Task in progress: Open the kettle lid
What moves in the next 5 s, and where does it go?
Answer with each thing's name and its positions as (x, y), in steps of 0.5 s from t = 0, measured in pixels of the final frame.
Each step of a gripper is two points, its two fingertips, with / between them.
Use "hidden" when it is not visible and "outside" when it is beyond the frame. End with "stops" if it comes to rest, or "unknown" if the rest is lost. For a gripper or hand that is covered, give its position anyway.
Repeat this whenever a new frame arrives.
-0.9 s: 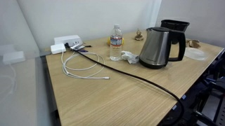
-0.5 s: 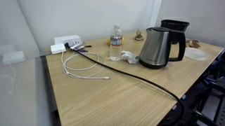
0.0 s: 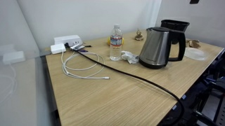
gripper: (191, 3)/outside (173, 13)/(161, 11) (165, 15)/(164, 15) (164, 19)/(164, 19) (164, 24)/(163, 24) (162, 27)/(162, 27) (162, 27)/(162, 27) (161, 27)/(161, 27) stops

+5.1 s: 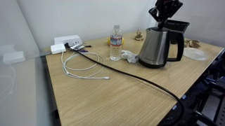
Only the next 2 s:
black kettle lid: (159, 29) (160, 28) (166, 23) (171, 20) (171, 20)
gripper: (160, 27)/(160, 27) (160, 26)/(160, 26) (164, 14)/(162, 14) outside outside

